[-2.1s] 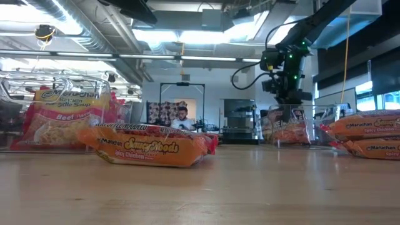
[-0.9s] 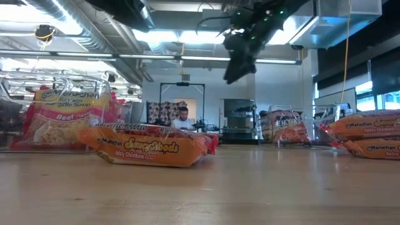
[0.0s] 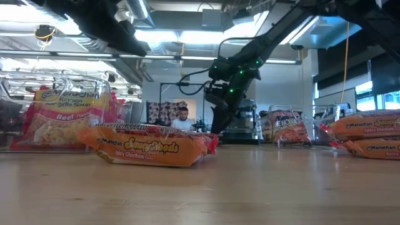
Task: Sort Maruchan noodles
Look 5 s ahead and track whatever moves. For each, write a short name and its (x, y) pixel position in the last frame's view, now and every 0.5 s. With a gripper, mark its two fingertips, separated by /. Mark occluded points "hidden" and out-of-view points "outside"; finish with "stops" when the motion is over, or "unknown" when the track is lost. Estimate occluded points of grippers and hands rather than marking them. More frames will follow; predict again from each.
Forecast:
black Fire Noodle packet: (191, 140) (201, 141) (205, 141) (205, 141) (202, 141) (203, 141) (203, 141) (202, 137) (202, 133) (202, 131) (204, 117)
robot's left gripper: (145, 54)/(137, 48) (147, 52)/(140, 46) (167, 48)/(162, 41) (180, 107)/(184, 104) (174, 133)/(177, 134) (172, 123)/(174, 124) (182, 132)/(185, 134) (180, 147)/(182, 150) (183, 145)/(185, 148) (184, 144)/(186, 147) (180, 126)/(181, 128)
robot's right gripper: (211, 133)/(213, 134) (212, 137)/(213, 138) (209, 107)/(209, 107) (200, 127)/(202, 128) (216, 139)/(218, 141) (219, 111)/(220, 116) (203, 119)/(207, 126) (202, 126)/(207, 139) (194, 124)/(198, 138) (189, 128)/(193, 137) (196, 116)/(198, 121)

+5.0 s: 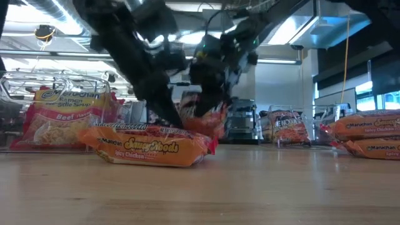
black Fire Noodle packet: (204, 117) (242, 71) (281, 84) (289, 112) (289, 122) (290, 124) (292, 128) stops
robot's left gripper: (180, 126)/(181, 128) (178, 105)/(178, 105) (178, 105)/(179, 105) (179, 104)/(180, 104) (180, 104)/(180, 103) (180, 104)/(180, 103) (180, 104)/(180, 103) (180, 104)/(180, 103) (181, 88)/(182, 85) (144, 77)/(150, 75) (102, 101)/(110, 103)
robot's right gripper: (196, 116)/(198, 121) (238, 73)/(237, 77) (282, 88)/(281, 89) (284, 116)/(282, 116) (286, 123)/(284, 122) (287, 124)/(284, 123) (290, 125)/(286, 122) (286, 108)/(284, 106) (249, 88)/(249, 91) (222, 90)/(221, 94) (215, 90)/(213, 92)

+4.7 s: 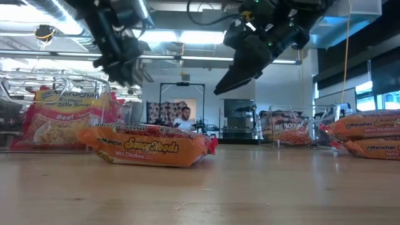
black Fire Noodle packet: hidden hidden hidden hidden hidden hidden hidden hidden (189, 139) (193, 139) (206, 140)
robot's left gripper: (126, 85)/(133, 84) (95, 115)/(102, 118) (102, 128)/(106, 129) (133, 126)/(137, 125) (156, 115)/(159, 113) (111, 120)/(116, 121) (124, 135)/(129, 135) (164, 134)/(168, 133) (198, 128)/(201, 126) (197, 112)/(201, 112) (191, 138)/(196, 137)
robot's right gripper: (216, 89)/(215, 92) (215, 91)/(213, 92) (213, 89)/(213, 91) (212, 87)/(212, 89) (213, 88)/(212, 91) (214, 89)/(213, 92) (214, 90)/(213, 92) (215, 91)/(214, 93) (215, 93)/(216, 95) (221, 100)/(222, 102) (227, 106)/(229, 108)

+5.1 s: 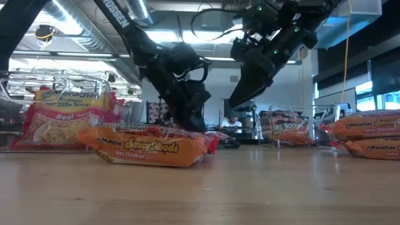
black Fire Noodle packet: (212, 140) (210, 142) (208, 142) (207, 142) (215, 143) (215, 143) (212, 143) (221, 143) (229, 142) (231, 143) (233, 143)
robot's left gripper: (196, 138)/(201, 137) (200, 123)/(204, 122) (175, 134)/(178, 134) (192, 119)/(196, 120) (200, 137)/(203, 137) (200, 133)/(203, 132) (189, 128)/(191, 128) (193, 140)/(196, 140) (201, 137)/(204, 137) (192, 121)/(195, 120) (191, 152)/(194, 153)
robot's right gripper: (228, 103)/(230, 106) (228, 87)/(231, 93) (227, 85)/(232, 95) (234, 86)/(240, 101) (246, 106)/(255, 119) (259, 127)/(268, 137) (241, 128)/(256, 148) (226, 131)/(241, 153) (218, 118)/(231, 142) (224, 129)/(239, 151) (224, 128)/(238, 151)

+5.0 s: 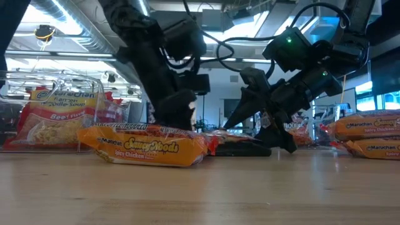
black Fire Noodle packet: (233, 143) (233, 138) (246, 128) (244, 123) (244, 104) (260, 71) (281, 59) (290, 69) (293, 90) (296, 111) (297, 117)
robot's left gripper: (191, 152)/(194, 153) (201, 151)/(204, 152) (217, 141)/(220, 141) (217, 140)/(220, 140) (197, 123)/(199, 123) (194, 121)/(196, 121) (194, 121)/(195, 120) (194, 120)/(194, 120) (195, 119)/(196, 119) stops
robot's right gripper: (224, 128)/(238, 151) (216, 111)/(227, 135) (215, 105)/(224, 130) (220, 115)/(225, 130) (223, 96)/(224, 106) (245, 61)/(245, 67) (273, 56)/(272, 57) (290, 76)/(288, 76) (295, 103)/(292, 103) (294, 118)/(291, 118) (293, 123)/(289, 123)

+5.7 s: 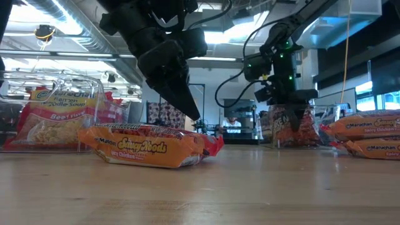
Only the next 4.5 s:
orange Saucy Noods packet: (151, 146) (151, 146) (151, 146) (151, 146) (151, 146) (151, 146) (153, 146) (160, 147) (167, 147) (173, 148)
robot's left gripper: (197, 118)/(197, 118) (197, 119)/(197, 118) (197, 119)/(197, 118) (195, 120)/(194, 120) (194, 103)/(194, 104) (173, 89)/(171, 86) (150, 119)/(156, 116) (154, 132)/(158, 132) (153, 130)/(156, 131) (160, 142)/(164, 145)
robot's right gripper: (294, 132)/(289, 131) (300, 131)/(291, 128) (298, 123)/(290, 121) (298, 97)/(294, 98) (279, 80)/(277, 83) (240, 63)/(243, 81) (220, 73)/(229, 92) (207, 90)/(219, 112) (188, 129)/(204, 155) (175, 129)/(192, 164)

